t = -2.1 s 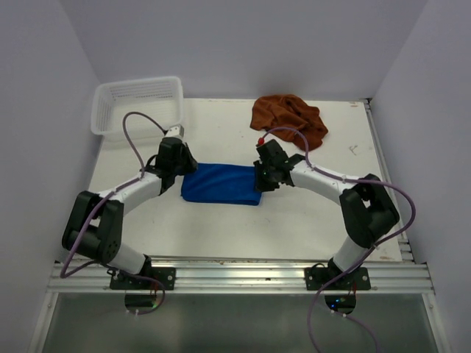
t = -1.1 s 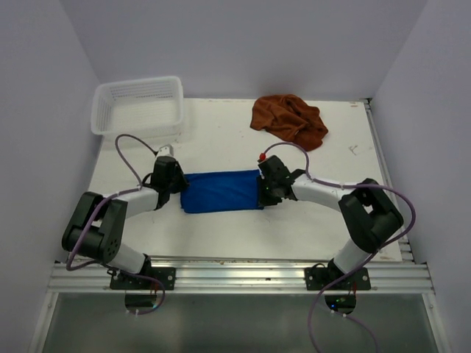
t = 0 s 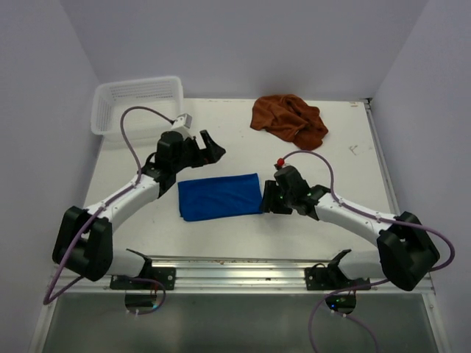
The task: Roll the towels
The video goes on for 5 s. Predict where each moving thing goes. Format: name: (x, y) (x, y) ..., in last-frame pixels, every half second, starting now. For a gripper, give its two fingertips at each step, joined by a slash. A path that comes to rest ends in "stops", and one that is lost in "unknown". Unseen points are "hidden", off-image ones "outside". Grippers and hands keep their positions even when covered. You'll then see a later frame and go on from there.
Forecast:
blue towel: (221, 197) (221, 197) (221, 197) (219, 197) (219, 197) (220, 198) (221, 198) (225, 205) (228, 206) stops
robot's left gripper: (205, 154)/(224, 151) (235, 158)/(250, 156) (246, 162)/(260, 162) (252, 173)/(266, 174) (250, 175)/(262, 176) (250, 175)/(258, 176) (251, 176)/(254, 177) stops
robot's right gripper: (260, 208)/(271, 209) (257, 209)/(267, 211) (259, 209)/(260, 210) (255, 208)/(256, 208) (257, 208)/(257, 208) (257, 208)/(258, 208) (258, 208)/(259, 208) (267, 211)/(267, 210) (270, 208)/(271, 208) (273, 209)/(274, 209) (269, 210)/(269, 209)

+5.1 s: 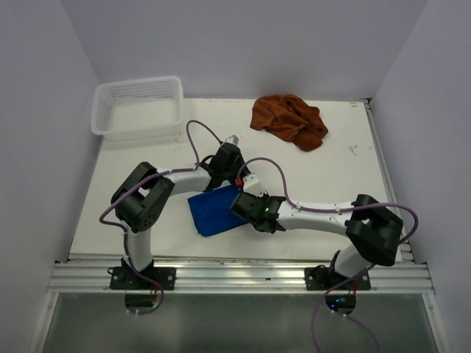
robot's left gripper: (252, 176)/(252, 176) (249, 179)/(249, 179) (248, 180)/(248, 180) (246, 170)/(247, 170) (245, 174)/(245, 173) (242, 176)/(242, 175) (240, 177)/(240, 177) (239, 177)/(239, 177) (236, 178)/(236, 178) (231, 179)/(234, 178) (229, 166)/(236, 163)
robot's right gripper: (268, 210)/(269, 209) (266, 216)/(266, 215) (266, 217)/(267, 216) (262, 218)/(267, 216) (276, 193)/(278, 193) (266, 192)/(271, 192) (259, 194)/(267, 194) (259, 201)/(267, 201) (255, 201)/(262, 202) (256, 202)/(257, 202) (256, 202)/(257, 202)

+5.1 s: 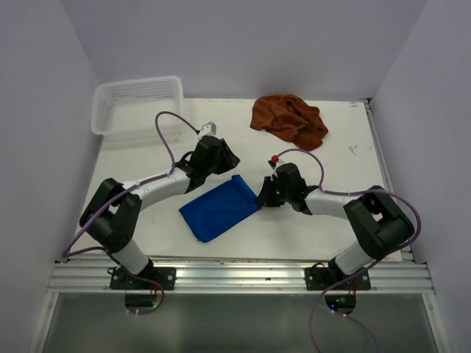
blue towel: (221, 208) (219, 209) (218, 210) (217, 210) (216, 210) (214, 210) (213, 210) stops
robot's left gripper: (231, 162)/(238, 160) (240, 170)/(248, 167) (239, 175)/(248, 173) (237, 173)/(246, 172) (235, 173)/(244, 171) (233, 178)/(241, 177) (230, 179)/(238, 177) (231, 178)/(239, 177) (232, 180)/(240, 178) (234, 180)/(238, 180) (237, 180)/(237, 180)
robot's right gripper: (256, 202)/(257, 202) (255, 202)/(256, 202) (253, 201)/(255, 201) (252, 201)/(253, 201) (252, 201)/(253, 201) (251, 200)/(252, 200) (250, 201)/(251, 200) (249, 202)/(250, 202) (249, 205)/(250, 204) stops

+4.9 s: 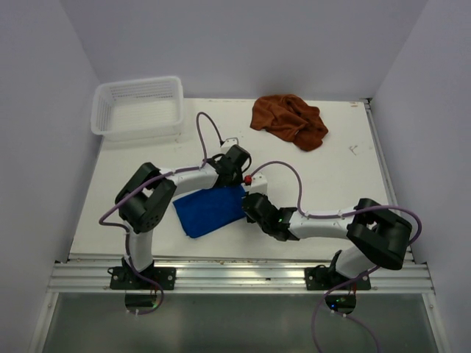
blue towel: (210, 210) (211, 214) (209, 218) (209, 219) (208, 220) stops
robot's left gripper: (236, 180)/(236, 180) (238, 184)/(238, 184) (233, 188)/(233, 188) (229, 190)/(229, 190) (221, 185)/(222, 184) (215, 178)/(219, 177) (232, 185)/(232, 185) (232, 206)/(232, 206) stops
robot's right gripper: (247, 208)/(248, 207) (249, 212)/(250, 212) (244, 219)/(245, 218) (239, 223)/(240, 222) (235, 226)/(236, 225) (232, 227)/(233, 227) (230, 227)/(231, 226) (230, 226)/(231, 225) (231, 225)/(234, 220) (247, 215)/(258, 210) (233, 219)/(243, 218)

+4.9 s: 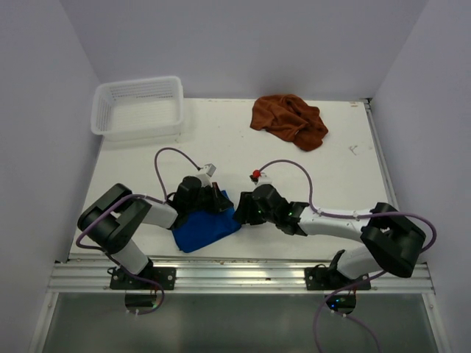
robot's left gripper: (232, 203)/(232, 203) (232, 203)/(232, 203) (230, 203)/(230, 203) (227, 201)/(227, 201) (228, 186)/(228, 186) (221, 195)/(221, 195) (213, 196)/(213, 196) (210, 199)/(210, 199) (199, 185)/(199, 185) (211, 181)/(211, 181) (219, 186)/(219, 186)
robot's right gripper: (233, 216)/(244, 215) (230, 223)/(238, 223) (228, 224)/(234, 224) (228, 223)/(230, 223) (234, 223)/(236, 222) (237, 219)/(239, 218) (239, 216)/(241, 215) (239, 215)/(241, 214) (232, 221)/(234, 220) stops

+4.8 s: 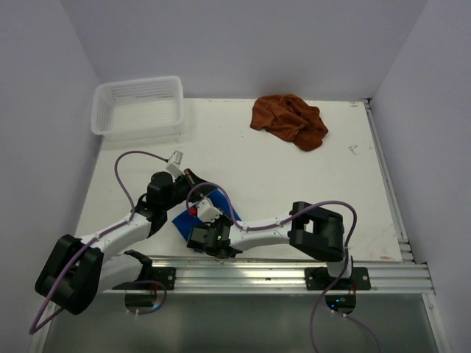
robot's left gripper: (217, 186)/(217, 186) (226, 190)/(226, 190) (224, 194)/(224, 194) (222, 193)/(222, 193) (218, 195)/(218, 195) (217, 195)/(217, 195) (215, 196)/(215, 196) (215, 196)/(215, 196) (216, 186)/(216, 186) (219, 179)/(219, 179) (223, 181)/(223, 181)
robot's right gripper: (232, 219)/(234, 218) (234, 219)/(235, 218) (234, 218)/(236, 217) (235, 219)/(245, 213) (237, 210)/(251, 209) (230, 215)/(241, 216) (229, 221)/(237, 221) (230, 222)/(232, 222) (240, 222)/(242, 221) stops

